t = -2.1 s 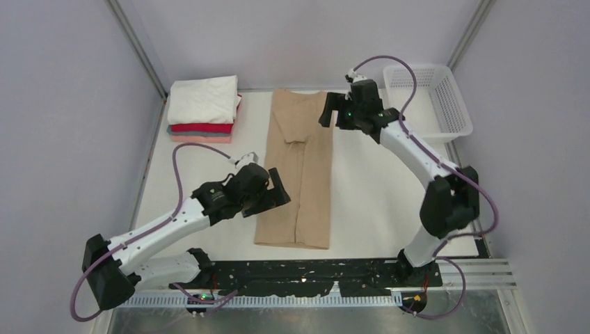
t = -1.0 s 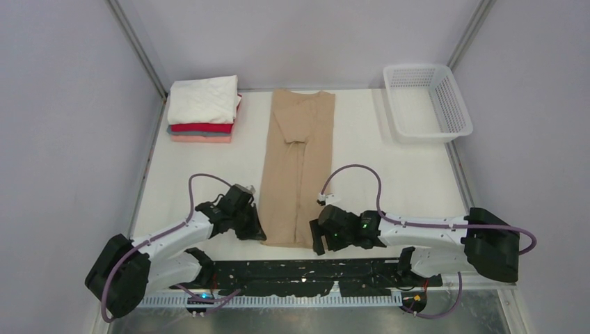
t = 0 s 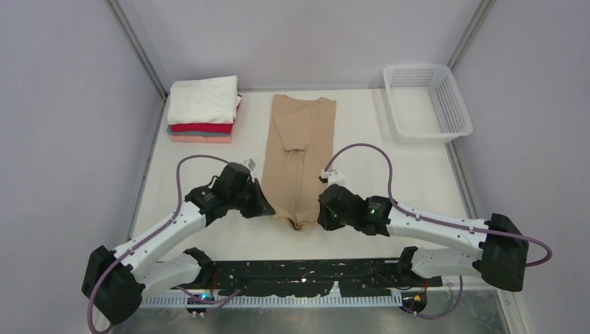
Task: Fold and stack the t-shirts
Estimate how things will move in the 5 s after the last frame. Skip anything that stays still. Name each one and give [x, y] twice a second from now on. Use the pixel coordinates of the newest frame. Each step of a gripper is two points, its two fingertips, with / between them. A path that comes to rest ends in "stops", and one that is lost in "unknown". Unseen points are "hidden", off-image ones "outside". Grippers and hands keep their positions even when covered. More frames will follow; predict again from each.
tan t-shirt: [299, 161] [299, 151] [299, 148] [299, 148] [299, 148] [299, 148] [299, 153] [299, 174] [301, 184] stops
robot's left gripper: [272, 211]/[272, 211] [272, 164]/[273, 164] [274, 154]/[275, 154] [261, 152]/[282, 141] [247, 185]/[269, 174] [261, 190]/[264, 188] [263, 190]/[263, 190] [252, 206]/[253, 206] [247, 198]/[247, 198] [261, 163]/[261, 163] [268, 146]/[268, 146]
robot's right gripper: [320, 220]/[322, 220] [322, 173]/[324, 173] [322, 162]/[324, 162] [312, 152]/[333, 153] [320, 177]/[342, 179] [316, 195]/[334, 197] [324, 197]/[326, 197] [327, 218]/[328, 218] [328, 224]/[329, 224] [336, 197]/[336, 197] [337, 175]/[338, 175]

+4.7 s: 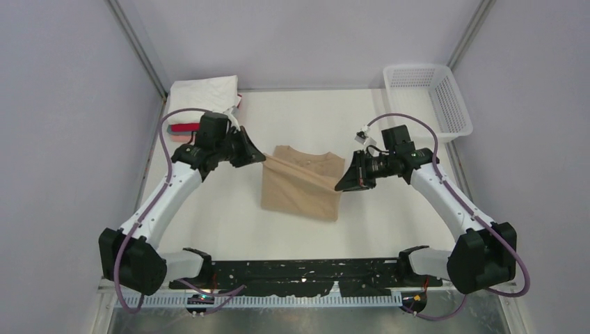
tan t-shirt: [302, 184] [302, 179] [303, 176] [303, 175] [305, 175] [307, 175] [307, 175] [307, 175] [307, 176] [308, 174] [277, 143]
robot's left gripper: [262, 157]/[263, 157] [269, 144]/[269, 144] [263, 143]/[282, 134] [271, 146]/[292, 137] [283, 147]/[302, 137] [279, 151]/[299, 141] [271, 168]/[292, 158] [270, 174]/[291, 165] [280, 174]/[292, 169] [286, 171]/[287, 171] [260, 123]/[261, 123]
robot's right gripper: [337, 188]/[338, 189] [337, 170]/[337, 170] [336, 148]/[347, 157] [318, 151]/[334, 158] [318, 147]/[335, 156] [320, 139]/[335, 149] [317, 174]/[333, 180] [320, 185]/[337, 192] [323, 178]/[339, 182] [332, 175]/[350, 177] [349, 169]/[371, 167]

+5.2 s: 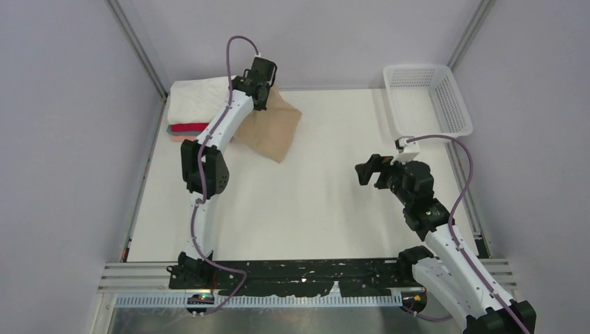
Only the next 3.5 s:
tan t-shirt: [269, 126] [247, 109] [241, 87] [231, 82] [214, 88] [207, 95] [203, 97] [202, 96]
robot's left gripper: [253, 106]/[254, 106] [228, 90]/[229, 91] [222, 69]/[224, 69] [210, 66]/[211, 66] [189, 77]/[190, 76] [170, 88]/[190, 80] [166, 94]/[189, 80] [217, 187]/[242, 177]
robot's right gripper: [357, 166]/[381, 165] [364, 165]/[389, 166] [367, 163]/[393, 165] [369, 162]/[395, 165] [369, 164]/[395, 167] [369, 162]/[395, 164] [375, 154]/[401, 160] [375, 169]/[401, 175]

